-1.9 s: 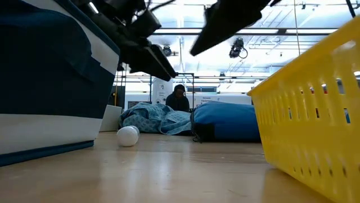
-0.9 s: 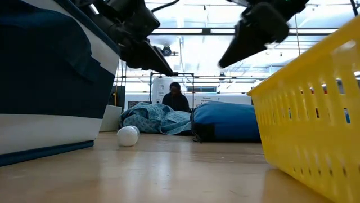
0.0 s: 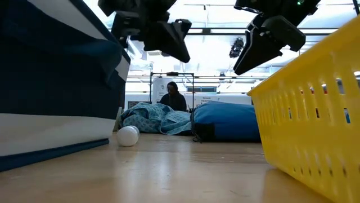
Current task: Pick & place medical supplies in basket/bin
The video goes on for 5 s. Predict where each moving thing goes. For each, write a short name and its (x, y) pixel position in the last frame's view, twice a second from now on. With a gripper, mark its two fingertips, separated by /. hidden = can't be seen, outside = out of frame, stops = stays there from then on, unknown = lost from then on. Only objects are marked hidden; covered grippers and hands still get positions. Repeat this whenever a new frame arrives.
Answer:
white gauze roll: (128, 136) (128, 136) (128, 136) (128, 136) (131, 136) (157, 127) (189, 115) (221, 76) (229, 59) (240, 30) (245, 22)
navy and white fabric bin: (59, 83) (59, 83) (39, 81) (33, 80) (31, 79) (34, 80) (39, 81) stops
left gripper: (186, 63)/(190, 59) (215, 68)/(219, 64) (166, 106)/(171, 103) (133, 120)/(158, 118) (121, 130)/(150, 129) (150, 127)/(168, 123) (187, 122)/(193, 114) (223, 82)/(225, 76) (232, 64)/(233, 58) (245, 32)/(241, 28) (251, 21)/(247, 20)
right gripper: (234, 72)/(238, 75) (235, 73)/(240, 76) (237, 72)/(243, 78) (238, 72)/(244, 79) (238, 72)/(244, 79) (240, 73)/(245, 80) (242, 75)/(247, 80) (244, 72)/(248, 78) outside outside outside

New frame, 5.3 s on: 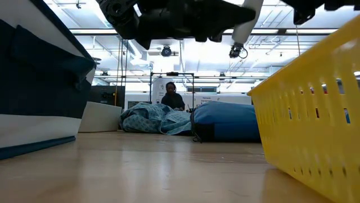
white gauze roll: (247, 17) (249, 18) (248, 18) (246, 21) (246, 23) (245, 24) (243, 25) (242, 25) (242, 27) (244, 31) (251, 28)
left gripper: (255, 15)/(251, 15) (256, 19)/(252, 17) (256, 18)/(251, 18) (253, 20)/(250, 20) (253, 22)/(249, 21) (252, 21)/(248, 21) (250, 17)/(245, 21) (248, 14)/(243, 20) (224, 20)/(220, 27) (185, 32)/(182, 40) (155, 56)/(151, 61)
right gripper: (269, 0)/(271, 0) (257, 0)/(259, 13) (258, 0)/(255, 17) (260, 4)/(253, 18) (251, 9)/(252, 22) (249, 10)/(250, 21) (246, 11)/(247, 19) (243, 12)/(244, 18) (243, 15)/(245, 19) (246, 18)/(248, 22) (254, 12)/(256, 19)

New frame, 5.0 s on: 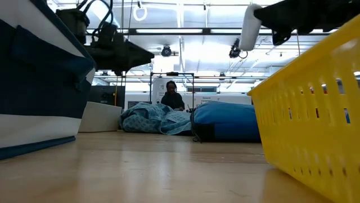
white gauze roll: (251, 28) (277, 36) (304, 45) (326, 52) (325, 56) (319, 59) (332, 124) (336, 155) stops
left gripper: (155, 56)/(151, 61) (154, 57)/(151, 62) (153, 58)/(150, 64) (153, 59)/(150, 65) (153, 59)/(150, 65) (153, 59)/(150, 65) (153, 60)/(150, 66) (158, 66)/(154, 71) (169, 70)/(164, 74) (181, 73)/(175, 77) (182, 73)/(176, 76)
right gripper: (254, 12)/(256, 19) (282, 26)/(279, 32) (310, 40)/(301, 45) (333, 52)/(320, 56) (335, 54)/(319, 58) (336, 56)/(313, 60) (332, 63)/(300, 68) (268, 68)/(259, 66) (259, 75)/(254, 70) (267, 82)/(261, 77) (306, 95)/(301, 91)

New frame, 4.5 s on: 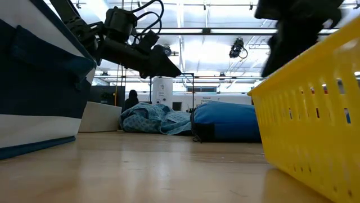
white gauze roll: (336, 158) (336, 158) (336, 158) (328, 159) (315, 160) (315, 160) (313, 160) (311, 161) (310, 161) (301, 161) (267, 161)
yellow plastic basket: (318, 116) (318, 116) (318, 116) (313, 114) (304, 112) (304, 112) (303, 111) (301, 111) (301, 110) (289, 109) (245, 103)
left gripper: (181, 73)/(175, 77) (182, 73)/(176, 76) (183, 72)/(177, 76) (183, 72)/(178, 76) (183, 72)/(178, 76) (183, 69)/(178, 74) (183, 69)/(178, 74) (183, 69)/(178, 74) (184, 68)/(179, 73) (184, 65)/(179, 70) (183, 62)/(178, 67)
right gripper: (267, 82)/(261, 77) (306, 95)/(301, 91) (344, 108)/(341, 105) (359, 114)/(352, 111) (359, 116)/(343, 113) (359, 116)/(349, 113) (359, 113)/(349, 112) (358, 111)/(349, 110) (358, 97)/(354, 97) (350, 66)/(349, 66) (302, 12)/(296, 14)

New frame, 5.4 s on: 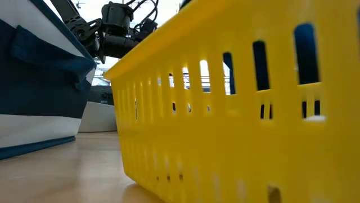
dark blue fabric pouch: (284, 63) (235, 43) (210, 39) (191, 38) (177, 39) (183, 51) (184, 53) (187, 58) (200, 69) (199, 69) (196, 70)
left gripper: (182, 58)/(177, 63) (183, 42)/(178, 48) (177, 27)/(172, 34) (170, 12)/(164, 19) (164, 0)/(157, 7) (163, 0)/(160, 7) (165, 2)/(170, 14) (172, 17)/(181, 27) (198, 45)/(200, 48) (197, 48)/(200, 50) (192, 53)/(195, 54)
right gripper: (270, 6)/(264, 8) (221, 1)/(215, 1) outside outside outside outside outside outside outside outside outside

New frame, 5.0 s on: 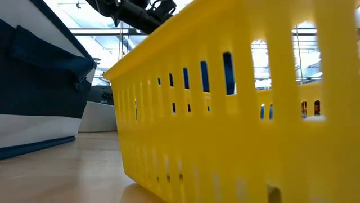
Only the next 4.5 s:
dark blue fabric pouch: (196, 70) (169, 42) (126, 32) (82, 22) (46, 13) (37, 8) (53, 17) (65, 21) (78, 23) (67, 22)
left gripper: (192, 53)/(195, 54) (168, 24)/(170, 24) outside outside outside outside outside outside outside outside
right gripper: outside outside outside outside outside outside outside (243, 46)/(247, 49) (242, 53)/(246, 57) (242, 53)/(246, 57)

